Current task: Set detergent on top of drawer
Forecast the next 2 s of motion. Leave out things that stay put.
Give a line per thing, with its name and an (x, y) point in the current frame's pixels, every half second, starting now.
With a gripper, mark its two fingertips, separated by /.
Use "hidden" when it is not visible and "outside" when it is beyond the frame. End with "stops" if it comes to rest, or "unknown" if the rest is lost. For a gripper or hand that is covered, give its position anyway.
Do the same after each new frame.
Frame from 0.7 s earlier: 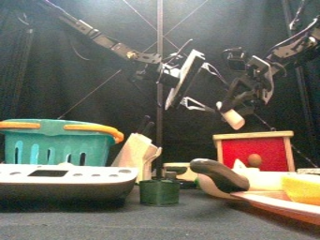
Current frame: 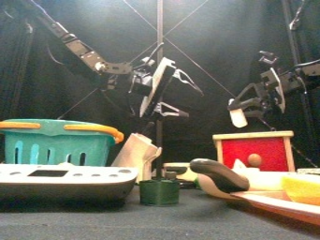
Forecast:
small white detergent bottle: (237, 114) (225, 124) (221, 129) (227, 128) (228, 129)
left gripper: (203, 95)/(189, 116) (201, 99)/(186, 120) (199, 103)/(185, 122) stops
right gripper: (228, 109)/(232, 105) (216, 119)/(220, 116) (213, 124)/(217, 121) (218, 124)/(222, 121) (219, 125)/(223, 122)

